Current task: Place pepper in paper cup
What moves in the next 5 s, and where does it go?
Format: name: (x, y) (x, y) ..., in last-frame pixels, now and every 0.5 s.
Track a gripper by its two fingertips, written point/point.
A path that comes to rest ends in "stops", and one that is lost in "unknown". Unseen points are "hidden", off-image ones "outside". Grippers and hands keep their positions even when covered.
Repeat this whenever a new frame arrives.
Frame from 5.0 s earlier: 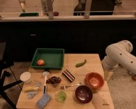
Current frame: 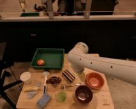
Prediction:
robot's right gripper: (82, 81)/(72, 68) (80, 82)/(69, 70) (77, 83)/(67, 71) (75, 84)/(65, 72) (79, 76)/(70, 64) (78, 70)/(69, 59) (77, 69)/(69, 58) (80, 68)/(73, 57) (83, 65)/(77, 55) (84, 64)/(78, 53) (84, 64)/(78, 54)

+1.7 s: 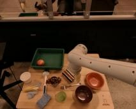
robot's right gripper: (77, 82)/(67, 70) (79, 73)/(70, 61) (77, 69)/(68, 59) (78, 69)/(70, 58) (82, 67)/(75, 56) (84, 65)/(77, 54) (84, 64)/(78, 53) (84, 64)/(78, 54) (84, 64)/(79, 54) (85, 66)/(79, 56) (83, 67)/(77, 57)

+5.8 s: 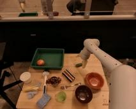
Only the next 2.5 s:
robot's right gripper: (83, 68)/(76, 58) (81, 68)/(75, 59) (81, 69)/(74, 59) (82, 69)/(74, 60) stops

